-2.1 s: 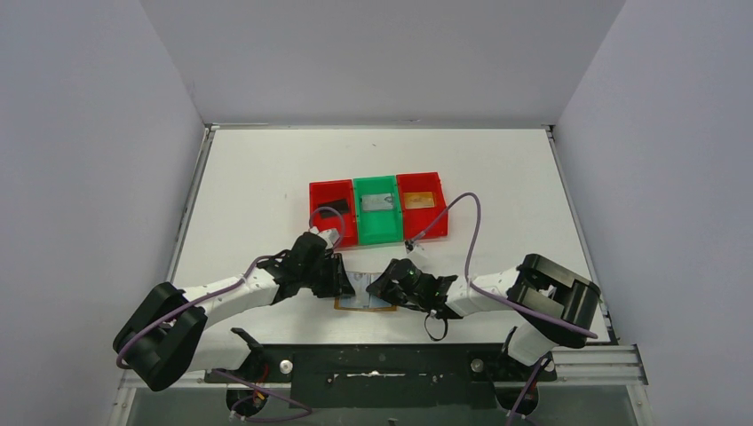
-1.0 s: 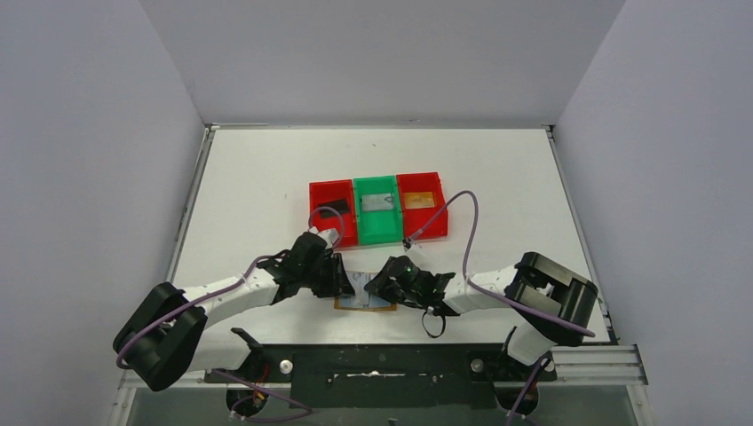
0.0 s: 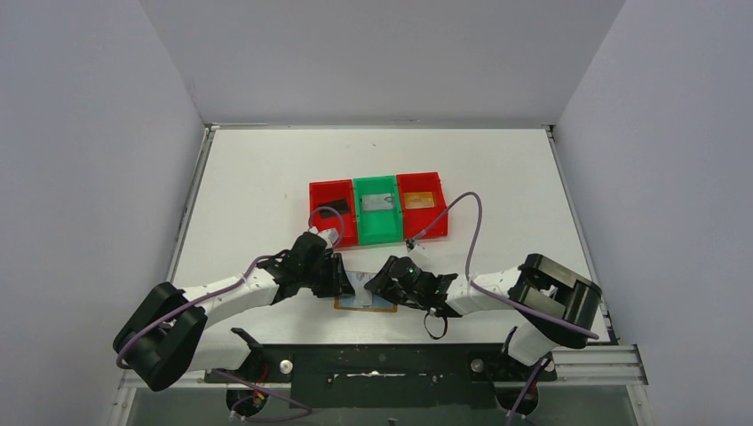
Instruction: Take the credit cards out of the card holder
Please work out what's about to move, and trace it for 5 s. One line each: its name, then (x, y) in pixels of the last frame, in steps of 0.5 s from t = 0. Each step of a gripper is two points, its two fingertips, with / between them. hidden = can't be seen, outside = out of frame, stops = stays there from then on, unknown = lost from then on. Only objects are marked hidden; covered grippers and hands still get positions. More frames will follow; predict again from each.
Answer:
silver credit card: (376, 291) (375, 290) (375, 289) (375, 288) (375, 288) (375, 288) (375, 288) (375, 288) (375, 287) (381, 274) (405, 252)
robot's left gripper: (349, 294)/(354, 293) (349, 293)/(354, 293) (349, 294)/(354, 293) (349, 294)/(354, 293) (349, 294)/(354, 293) (350, 294)/(353, 293) (350, 294)/(354, 294) (351, 294)/(353, 294) (351, 294)/(353, 294) (346, 291)/(353, 290) (308, 252)/(336, 249)
robot's right gripper: (366, 287)/(370, 289) (369, 286)/(370, 286) (370, 284)/(371, 285) (369, 286)/(371, 288) (365, 284)/(370, 287) (365, 285)/(365, 285) (370, 286)/(370, 286) (366, 289)/(368, 290) (367, 287)/(367, 287) (384, 273)/(384, 273) (409, 249)/(409, 249)

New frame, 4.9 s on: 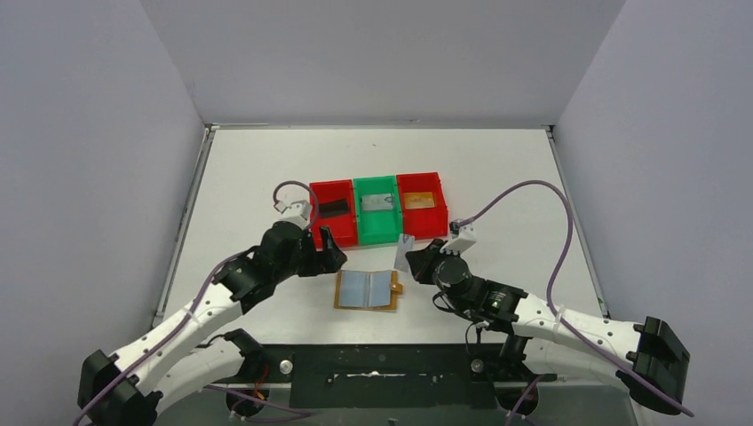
silver credit card: (405, 252) hidden hidden hidden hidden hidden hidden (379, 204) stops
robot's left gripper: (319, 259)/(345, 256) (269, 245)/(302, 239) (264, 245)/(297, 239) (263, 243)/(296, 237) (263, 243)/(296, 236) (261, 243)/(295, 236) (262, 243)/(295, 236) (263, 243)/(296, 237) (262, 243)/(295, 236) stops
robot's right gripper: (407, 254)/(407, 254) (397, 222)/(397, 222) (387, 195)/(387, 195) (377, 198)/(377, 198) (377, 196)/(377, 196) (378, 198)/(378, 197) (379, 208)/(381, 196) (378, 184)/(399, 173) (357, 265)/(382, 265) (343, 286)/(368, 286) (342, 288)/(365, 288)

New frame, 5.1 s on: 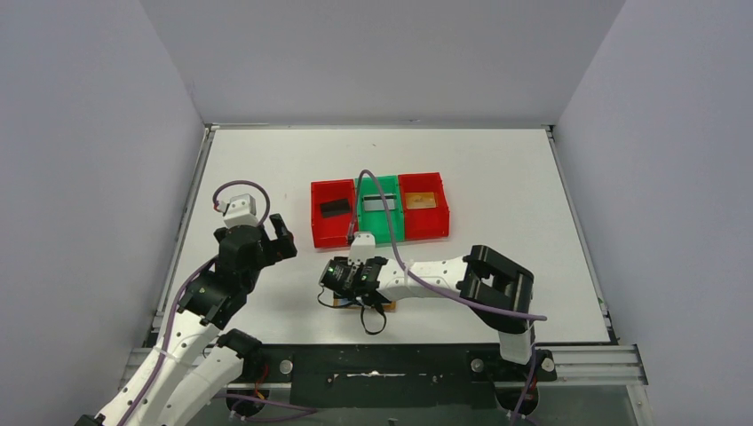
robot's left gripper: (257, 242)/(290, 234) (257, 242)/(290, 234) (278, 246)/(310, 239) (321, 270)/(338, 267) (316, 272)/(331, 268) (282, 255)/(298, 248) stops
robot's right gripper: (343, 288)/(363, 289) (350, 287)/(359, 287) (364, 283)/(368, 284) (363, 283)/(367, 285) (337, 269)/(351, 273) (340, 283)/(363, 284) (343, 284)/(366, 285) (346, 283)/(360, 284) (340, 280)/(361, 282) stops

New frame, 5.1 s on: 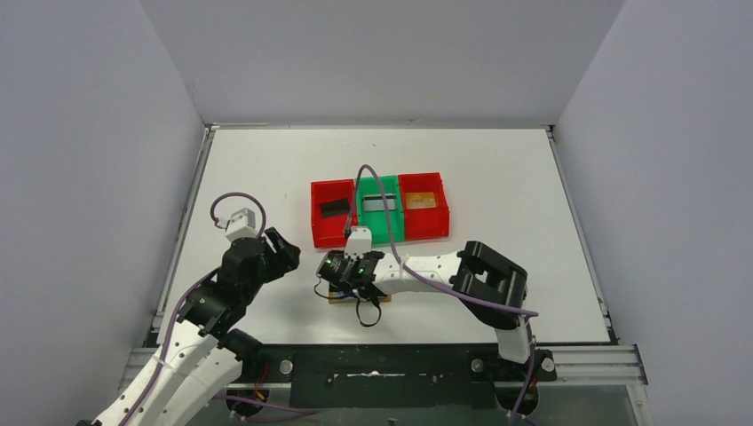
robot's left gripper: (280, 256)/(297, 249) (281, 257)/(298, 250) (281, 257)/(298, 250) (281, 257)/(298, 250) (297, 259)/(314, 253) (338, 273)/(351, 269) (338, 286)/(351, 280) (350, 289)/(362, 284) (349, 289)/(361, 283) (346, 284)/(357, 279) (344, 282)/(355, 277)
robot's right gripper: (339, 282)/(359, 282) (342, 280)/(359, 282) (335, 281)/(358, 282) (340, 281)/(355, 282) (348, 279)/(354, 280) (348, 277)/(353, 280) (348, 277)/(353, 280) (350, 273)/(355, 276) (349, 271)/(357, 276) (351, 269)/(367, 276) (354, 270)/(371, 271)

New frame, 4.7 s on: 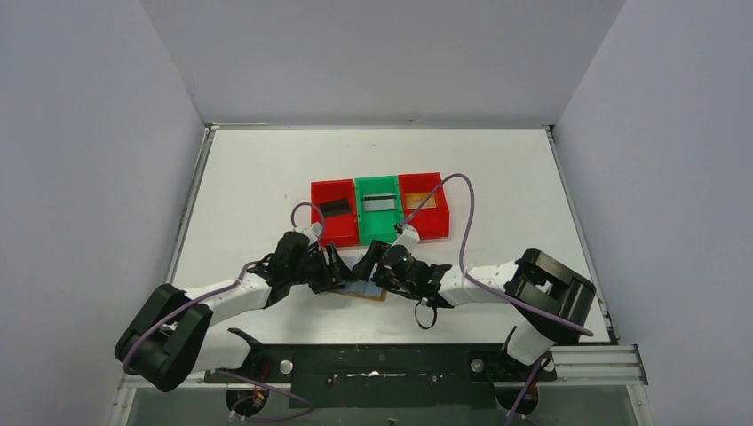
tan card holder with blue sleeves: (358, 278) (358, 274) (360, 273) (360, 273) (360, 272) (361, 270) stops
robot's left gripper: (346, 283)/(357, 278) (345, 279)/(356, 274) (354, 279)/(364, 274) (353, 277)/(362, 273) (352, 277)/(362, 272) (352, 277)/(361, 272) (352, 277)/(361, 272) (349, 270)/(360, 264) (342, 267)/(355, 262) (331, 268)/(346, 262) (311, 264)/(328, 256)
robot's right gripper: (353, 270)/(370, 275) (359, 273)/(372, 274) (363, 279)/(373, 280) (350, 295)/(368, 284) (354, 293)/(370, 275) (360, 285)/(369, 274) (363, 282)/(365, 281) (367, 274)/(367, 274) (377, 276)/(379, 276) (378, 269)/(387, 271) (358, 258)/(365, 259)

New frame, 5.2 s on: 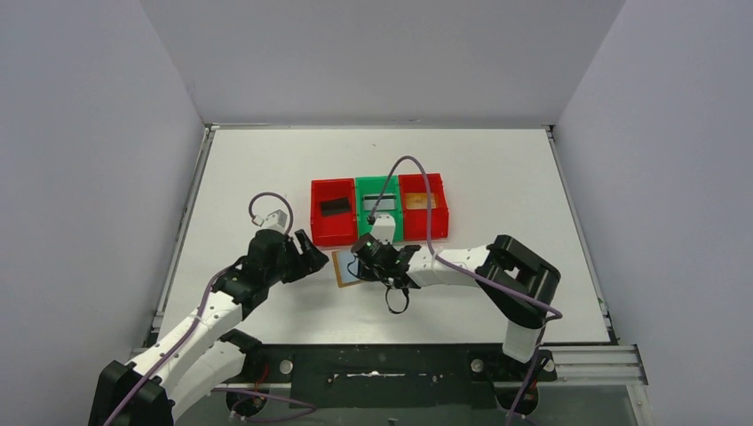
tan card holder with blue sleeves: (364, 265) (358, 276) (358, 282) (359, 288) stops
robot's left gripper: (309, 265)/(327, 258) (309, 267)/(327, 259) (297, 264)/(317, 255) (282, 263)/(302, 251) (283, 265)/(303, 253) (299, 262)/(318, 253) (335, 276)/(349, 268) (345, 283)/(350, 280) (345, 284)/(345, 284) (349, 285)/(349, 285) (357, 282)/(357, 282)
robot's right gripper: (360, 266)/(367, 266) (353, 283)/(359, 283) (342, 283)/(359, 283) (338, 290)/(359, 286) (335, 289)/(351, 285) (349, 284)/(353, 285) (351, 285)/(353, 286) (351, 285)/(354, 287) (350, 284)/(354, 287) stops

